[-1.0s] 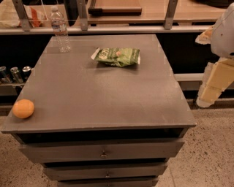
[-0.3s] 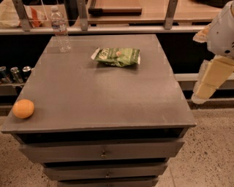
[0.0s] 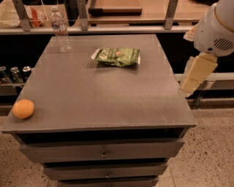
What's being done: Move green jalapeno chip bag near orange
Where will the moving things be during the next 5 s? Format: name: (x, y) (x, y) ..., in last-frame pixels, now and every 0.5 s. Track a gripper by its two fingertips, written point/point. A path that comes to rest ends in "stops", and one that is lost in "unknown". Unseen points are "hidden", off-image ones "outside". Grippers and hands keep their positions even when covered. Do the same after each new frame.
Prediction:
robot gripper: (184, 94)/(184, 37) (163, 85)/(171, 35) (153, 79)/(163, 33) (148, 75)/(160, 33) (139, 69)/(151, 34) (131, 66)/(144, 35) (124, 64)/(136, 36) (120, 64)/(128, 42) (120, 63)/(118, 51) (121, 60)/(118, 51) (123, 58)/(119, 51)

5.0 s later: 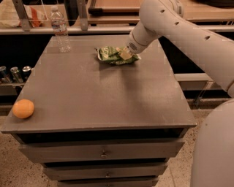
green jalapeno chip bag: (118, 56) (120, 46) (119, 40) (110, 46) (104, 50) (99, 56) (88, 69) (75, 87) (67, 103) (63, 107) (62, 110)
robot gripper: (123, 58)/(119, 51) (125, 48)/(122, 43) (124, 41)/(121, 37) (118, 46)/(115, 42) (114, 49)/(112, 46) (110, 55)/(107, 50) (101, 66)/(98, 61) (89, 80)/(85, 76) (80, 92)/(76, 88) (76, 97)/(71, 93) (75, 100)/(70, 96)

